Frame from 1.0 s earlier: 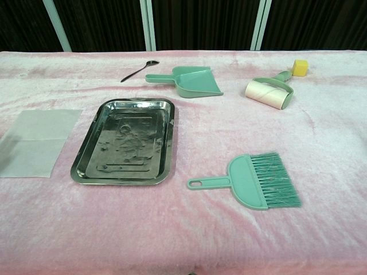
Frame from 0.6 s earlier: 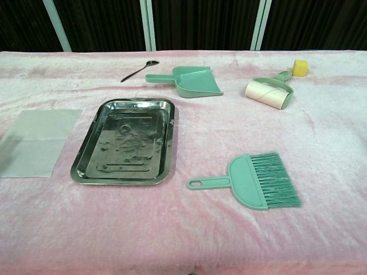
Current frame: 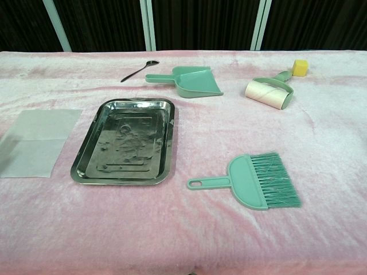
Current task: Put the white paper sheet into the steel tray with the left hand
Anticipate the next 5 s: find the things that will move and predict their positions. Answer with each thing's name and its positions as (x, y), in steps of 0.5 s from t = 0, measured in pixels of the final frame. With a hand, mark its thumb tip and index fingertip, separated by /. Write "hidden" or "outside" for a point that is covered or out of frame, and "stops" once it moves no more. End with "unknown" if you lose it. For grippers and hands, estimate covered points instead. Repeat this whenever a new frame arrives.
white paper sheet: (33, 142) (36, 140) (38, 118) (54, 50) (104, 52) (116, 89) (119, 132) (144, 131) (139, 130) (142, 126) (140, 127)
left robot hand: outside outside outside outside outside (62, 55)/(63, 51) (62, 121)/(62, 117) (89, 137)/(89, 134) (93, 146)/(93, 143) (98, 143)/(97, 139) (98, 147)/(98, 143)

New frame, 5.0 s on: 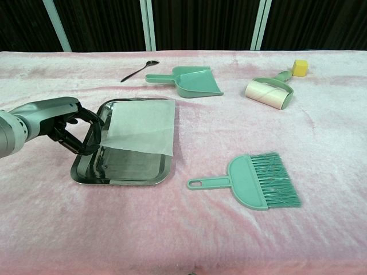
white paper sheet: (140, 127) (135, 133) (135, 134) (136, 134) (136, 134) (136, 138) (136, 138) (136, 138) (136, 138) (133, 142) (132, 143)
left robot hand: (98, 147)/(98, 143) (91, 151)/(90, 148) (91, 154)/(91, 151) (95, 159)/(95, 156) (94, 166)/(99, 158) (93, 159)/(103, 149) (114, 138)/(130, 122) (126, 147)/(143, 131) (128, 155)/(146, 140) (123, 161)/(142, 147) (120, 164)/(140, 150)

